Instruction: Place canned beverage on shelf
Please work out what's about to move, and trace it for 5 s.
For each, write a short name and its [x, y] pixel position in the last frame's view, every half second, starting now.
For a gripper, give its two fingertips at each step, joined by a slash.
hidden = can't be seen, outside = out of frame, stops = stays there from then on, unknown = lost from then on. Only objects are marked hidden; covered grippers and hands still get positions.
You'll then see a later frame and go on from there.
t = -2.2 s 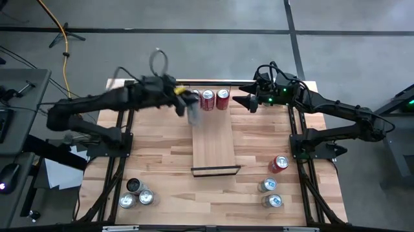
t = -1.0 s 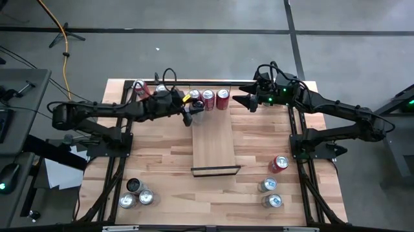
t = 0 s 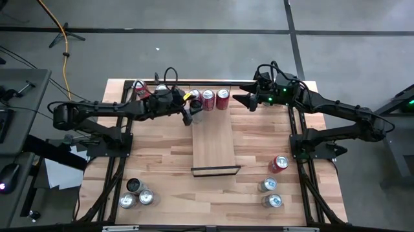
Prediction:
robot's left gripper: [197, 97]/[201, 107] [186, 88]/[189, 99] [171, 101]/[172, 102] [168, 97]/[168, 98] [168, 96]/[168, 96] stops
robot's right gripper: [233, 95]/[239, 87] [233, 92]/[240, 86] [210, 127]/[212, 121] [201, 122]/[201, 122] [200, 114]/[200, 114] [200, 111]/[200, 111] [198, 116]/[198, 116] [197, 112]/[197, 112] [196, 110]/[196, 110] [215, 118]/[215, 118] [250, 108]/[250, 108]

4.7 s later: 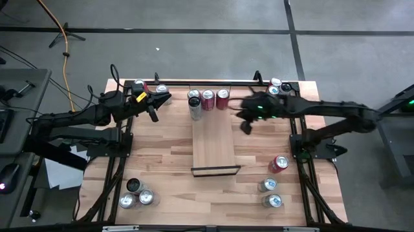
robot's right gripper: [236, 115]/[236, 115] [256, 96]/[257, 94] [268, 80]/[285, 78] [275, 77]/[291, 80] [276, 73]/[292, 80] [279, 79]/[294, 86] [279, 82]/[293, 89] [279, 82]/[293, 89] [278, 85]/[292, 91] [282, 88]/[291, 92] [285, 86]/[296, 88]

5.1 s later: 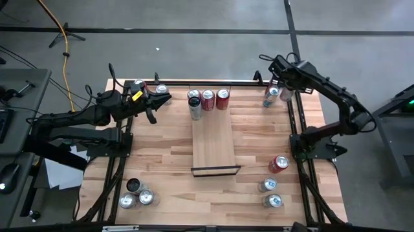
silver can with black top: [289, 90] [287, 67] [270, 67] [234, 110] hidden hidden hidden hidden hidden [217, 131] [217, 130]
robot's right gripper: [287, 83]/[297, 86] [289, 62]/[300, 65] [274, 61]/[286, 61] [235, 106]/[242, 99] [216, 132]/[220, 121] [213, 130]/[217, 119] [211, 130]/[216, 119] [211, 134]/[215, 122] [208, 135]/[210, 117] [210, 132]/[205, 113] [218, 136]/[206, 122]

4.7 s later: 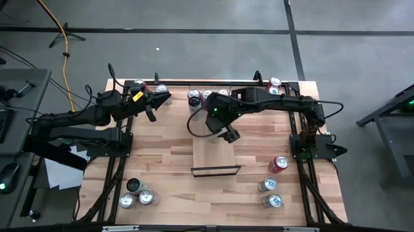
silver can with black top: [217, 131] [217, 130] [217, 129] hidden hidden [220, 116] stops
robot's right gripper: [217, 135]/[208, 119] [218, 137]/[206, 124] [218, 137]/[208, 126] [217, 133]/[210, 124] [221, 122]/[224, 113] [217, 114]/[224, 106] [216, 115]/[224, 106] [214, 116]/[222, 107] [212, 116]/[220, 106] [210, 110]/[216, 96] [218, 114]/[215, 98]

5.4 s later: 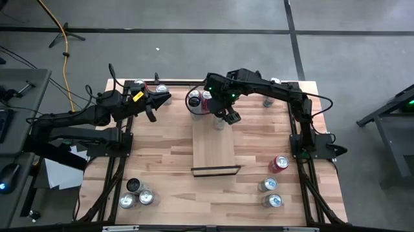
robot's right gripper: [222, 119]/[214, 104] [222, 123]/[214, 110] [218, 119]/[216, 109] [216, 114]/[216, 103] [215, 114]/[215, 103] [213, 115]/[213, 104] [211, 115]/[211, 100] [211, 112]/[211, 94] [236, 139]/[234, 128] [230, 130]/[230, 130] [222, 123]/[222, 123]

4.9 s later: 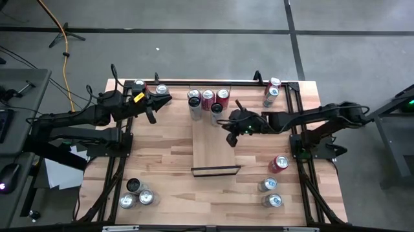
silver can with black top: [217, 115] [217, 115] [216, 115] [216, 114] [216, 113] [213, 111] [212, 110] [210, 110] stops
robot's right gripper: [222, 125]/[222, 125] [222, 120]/[222, 120] [221, 120]/[221, 120] [221, 117]/[221, 117] [221, 115]/[221, 115] [219, 110]/[219, 110] [215, 114]/[215, 114] [218, 109]/[218, 109] [215, 110]/[215, 110] [213, 109]/[213, 109] [229, 104]/[229, 104]

